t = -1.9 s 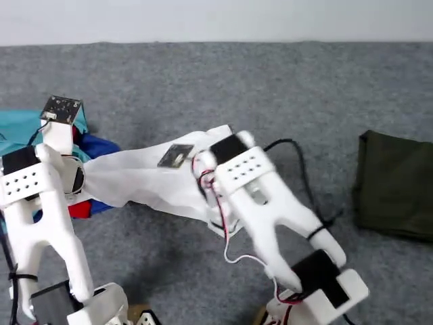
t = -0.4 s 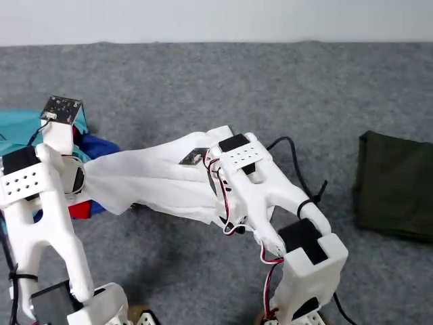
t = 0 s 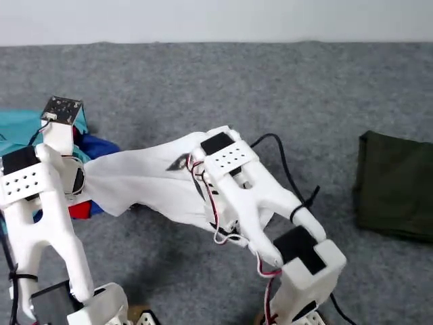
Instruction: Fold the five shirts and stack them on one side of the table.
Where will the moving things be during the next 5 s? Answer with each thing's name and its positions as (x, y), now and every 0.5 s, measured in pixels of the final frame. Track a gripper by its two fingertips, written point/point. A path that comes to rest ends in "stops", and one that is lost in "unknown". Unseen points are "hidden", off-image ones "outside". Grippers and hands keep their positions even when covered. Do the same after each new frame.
white printed T-shirt: (188, 181) (188, 183) (188, 184) (187, 181) (178, 159) (168, 126) (193, 127) (212, 172) (203, 168) (206, 185) (206, 176)
left gripper: (80, 177)/(83, 182) (80, 177)/(83, 182) (80, 179)/(83, 183) (79, 168)/(82, 173) (63, 101)/(69, 108) (35, 39)/(44, 51) (11, 47)/(23, 59) (4, 94)/(12, 109) (2, 101)/(3, 115) (11, 87)/(16, 100) (58, 71)/(64, 82)
right gripper: (214, 211)/(223, 197) (202, 226)/(211, 212) (197, 228)/(201, 223) (213, 209)/(217, 205) (267, 133)/(269, 132) (322, 63)/(315, 74) (372, 36)/(361, 54) (426, 95)/(412, 111) (406, 128)/(396, 143) (389, 126)/(379, 140) (358, 100)/(350, 111)

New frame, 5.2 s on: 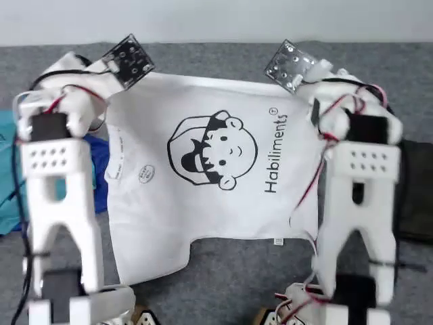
white printed T-shirt: (206, 166) (210, 162) (212, 186) (213, 196) (214, 201) (214, 202) (214, 203) (214, 203) (214, 203) (214, 203) (214, 198)
left gripper: (87, 64)/(93, 73) (115, 78)/(120, 85) (123, 131)/(127, 136) (133, 200)/(136, 204) (135, 243)/(139, 233) (134, 246)/(137, 217) (136, 212)/(136, 189) (138, 177)/(135, 161) (141, 170)/(133, 157) (125, 148)/(120, 139) (116, 150)/(112, 140)
right gripper: (342, 84)/(335, 93) (323, 75)/(318, 82) (315, 125)/(312, 129) (315, 165)/(312, 170) (315, 182)/(312, 187) (315, 180)/(312, 184) (315, 173)/(312, 178) (316, 167)/(312, 171) (311, 165)/(306, 171) (307, 165)/(302, 172) (306, 148)/(298, 158)

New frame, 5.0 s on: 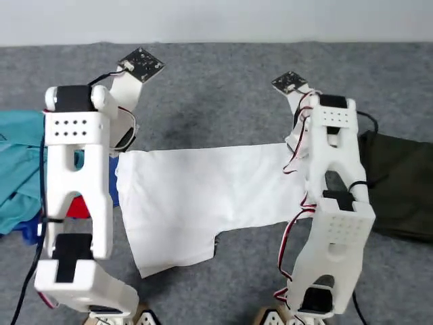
white printed T-shirt: (214, 198) (214, 198) (214, 198) (214, 198) (216, 195) (218, 192) (219, 188) stops
left gripper: (116, 150)/(112, 140) (72, 166)/(69, 154) (13, 198)/(12, 186) (0, 241)/(0, 228) (0, 250)/(0, 237) (0, 250)/(0, 237) (0, 250)/(0, 237) (0, 250)/(0, 237) (0, 250)/(0, 237) outside outside
right gripper: (306, 148)/(298, 158) (271, 157)/(263, 166) (195, 214)/(188, 224) (168, 256)/(163, 271) (159, 250)/(156, 260) (152, 232)/(150, 237) (167, 191)/(165, 195) (173, 170)/(170, 177) (178, 164)/(173, 175) (183, 160)/(176, 172) (187, 157)/(179, 169)

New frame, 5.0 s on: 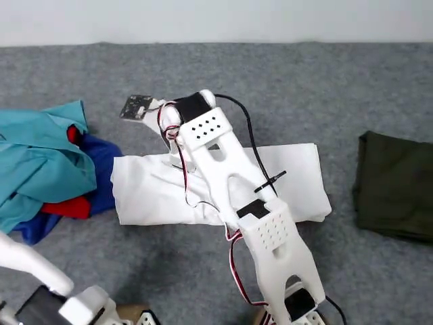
white printed T-shirt: (219, 187) (219, 187) (219, 187) (219, 187) (231, 186) (252, 183) (245, 184) (222, 185) (211, 185) (206, 185) (206, 185)
right gripper: (187, 157)/(179, 169) (246, 155)/(234, 165) (309, 162)/(290, 168) (304, 177)/(293, 181) (315, 177)/(310, 179) (331, 170)/(326, 172) (298, 162)/(294, 165) (239, 156)/(234, 160) (201, 163)/(196, 166) (173, 164)/(167, 171) (201, 153)/(192, 162)

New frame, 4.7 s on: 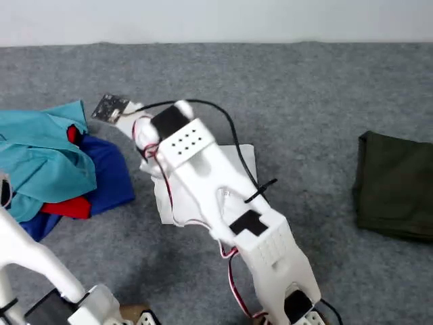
left gripper: (0, 208)/(0, 196) (0, 209)/(0, 198) outside outside outside outside outside outside outside outside (5, 232)/(0, 225)
right gripper: (162, 162)/(154, 171) (227, 147)/(218, 156) (186, 171)/(178, 181) (162, 188)/(155, 198) (164, 193)/(157, 203) (160, 186)/(153, 196) (160, 199)/(154, 208) (160, 208)/(154, 217) (158, 212)/(152, 222) (192, 190)/(183, 200) (228, 176)/(216, 186)

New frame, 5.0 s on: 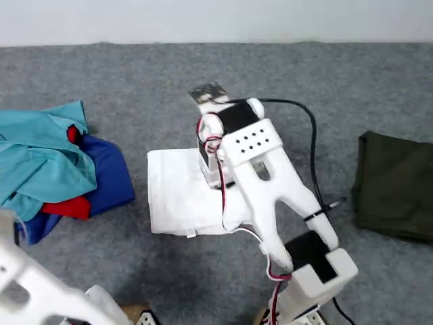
white printed T-shirt: (202, 190) (203, 191) (213, 190) (247, 182) (254, 177) (256, 173) (258, 169) (258, 169) (266, 172) (335, 169) (385, 168)
left gripper: (7, 233)/(0, 227) (16, 229)/(10, 226) (21, 230)/(14, 228) stops
right gripper: (231, 177)/(219, 187) (241, 197)/(226, 203) (244, 199)/(238, 204) (288, 178)/(283, 182) (290, 165)/(279, 170) (284, 154)/(267, 159) (279, 148)/(259, 152) (275, 156)/(263, 158) (280, 162)/(274, 163) (344, 152)/(339, 153) (396, 151)/(390, 151)

